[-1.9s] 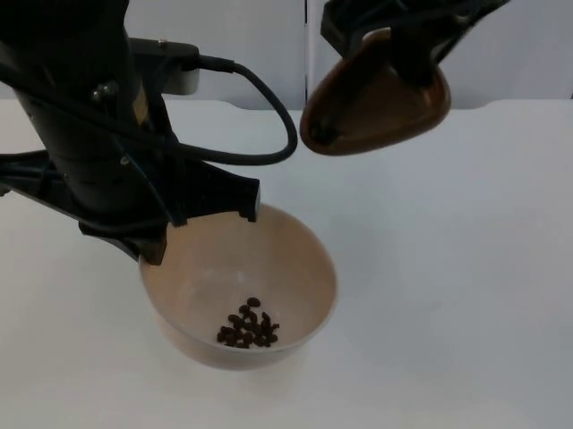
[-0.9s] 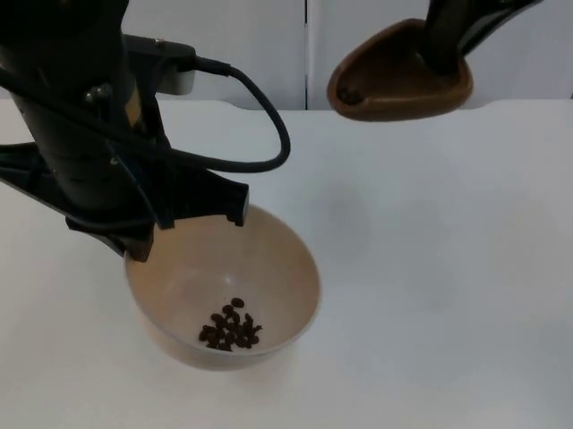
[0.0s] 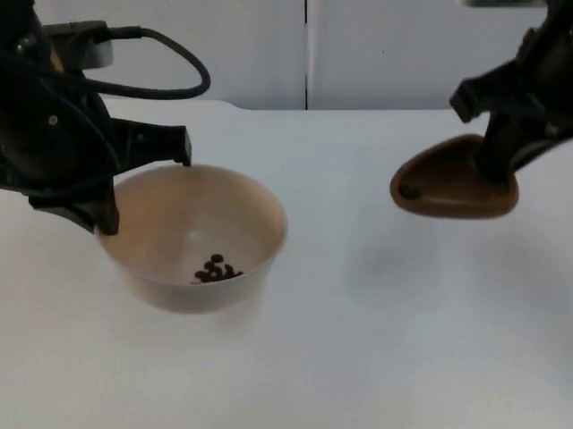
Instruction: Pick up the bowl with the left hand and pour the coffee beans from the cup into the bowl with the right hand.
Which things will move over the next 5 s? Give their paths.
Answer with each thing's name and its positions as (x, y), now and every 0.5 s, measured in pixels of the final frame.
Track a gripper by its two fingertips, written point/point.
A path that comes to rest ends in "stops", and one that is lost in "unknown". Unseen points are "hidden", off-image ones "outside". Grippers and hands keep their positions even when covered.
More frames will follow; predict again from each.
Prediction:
pale pink bowl: (192, 237) (211, 228) (215, 240) (225, 256) (235, 272) stops
brown wooden cup: (456, 180) (445, 187) (457, 222) (454, 244) (451, 267) (448, 281) (446, 294) stops
robot's left gripper: (109, 223)/(111, 223) (129, 226)/(130, 226) (135, 237)/(136, 236) (151, 239)/(152, 239) (163, 275)/(164, 274) (165, 277)/(166, 276) (163, 281)/(164, 281) (163, 281)/(164, 281) (126, 284)/(206, 265) (109, 164)/(200, 137) outside
robot's right gripper: (483, 173)/(494, 172) (475, 176)/(486, 175) (489, 215)/(500, 215) (483, 254)/(494, 255) (482, 265)/(493, 265) (478, 298)/(488, 299) (475, 293)/(486, 294) (474, 293)/(485, 294) (450, 288)/(506, 294) (467, 149)/(526, 158) outside

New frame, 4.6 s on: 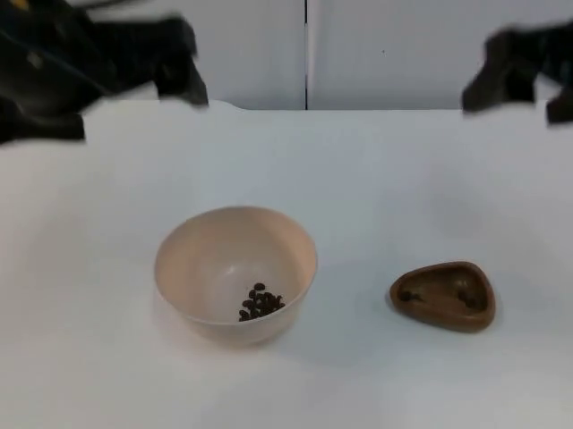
robot's left gripper: (81, 103)/(179, 72) outside outside outside outside outside outside outside outside outside outside
robot's right gripper: (489, 81)/(551, 94) outside outside outside outside outside outside outside outside stops

